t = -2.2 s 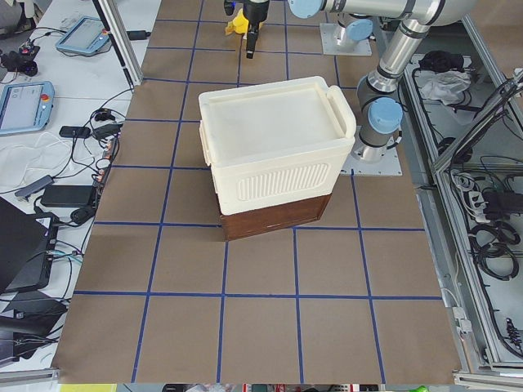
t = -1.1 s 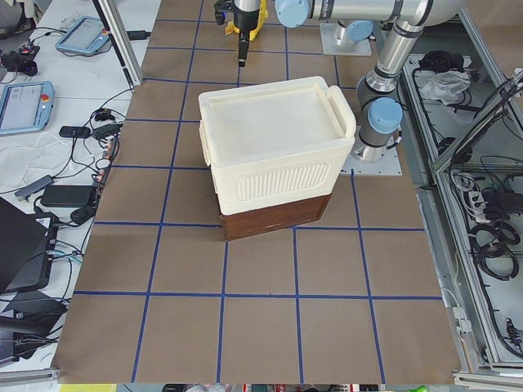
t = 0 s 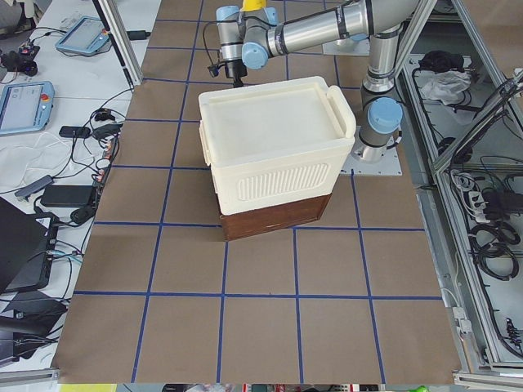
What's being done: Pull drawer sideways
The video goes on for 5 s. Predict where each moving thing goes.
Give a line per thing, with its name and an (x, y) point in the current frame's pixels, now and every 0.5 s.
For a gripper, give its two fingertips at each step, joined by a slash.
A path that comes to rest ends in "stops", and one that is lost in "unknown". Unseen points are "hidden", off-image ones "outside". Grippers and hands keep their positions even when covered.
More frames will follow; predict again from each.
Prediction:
black robot gripper: (240, 105)/(240, 100) (243, 119)/(243, 112) (246, 132)/(246, 125) (247, 138)/(247, 130) (246, 141)/(246, 134) (246, 145)/(246, 137) stops

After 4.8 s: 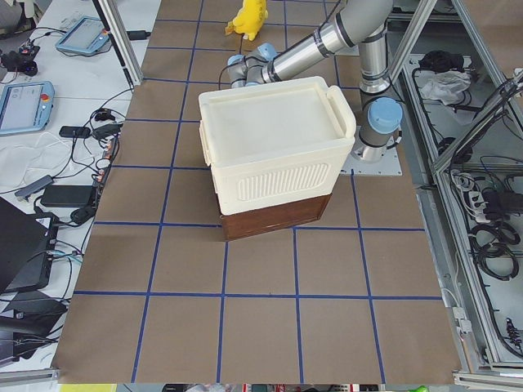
black robot gripper: (247, 143)/(247, 140) (247, 143)/(247, 140) (247, 144)/(247, 140) (246, 143)/(246, 140) (246, 143)/(246, 140) (246, 143)/(246, 140) (246, 142)/(246, 139) (245, 140)/(245, 137) (244, 137)/(244, 134) (243, 132)/(243, 128) (243, 127)/(243, 124)

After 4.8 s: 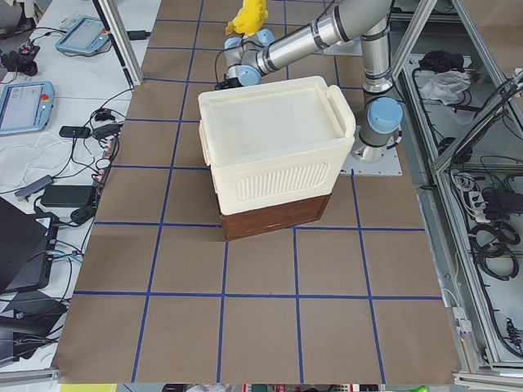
black robot gripper: (243, 128)/(243, 125) (243, 125)/(243, 121) (243, 123)/(243, 118) (243, 123)/(243, 116) (242, 116)/(242, 109) (240, 101)/(240, 94) (238, 69)/(239, 63) (237, 50)/(239, 43) (242, 46)/(244, 39) (248, 48)/(251, 42) (253, 51)/(257, 44)

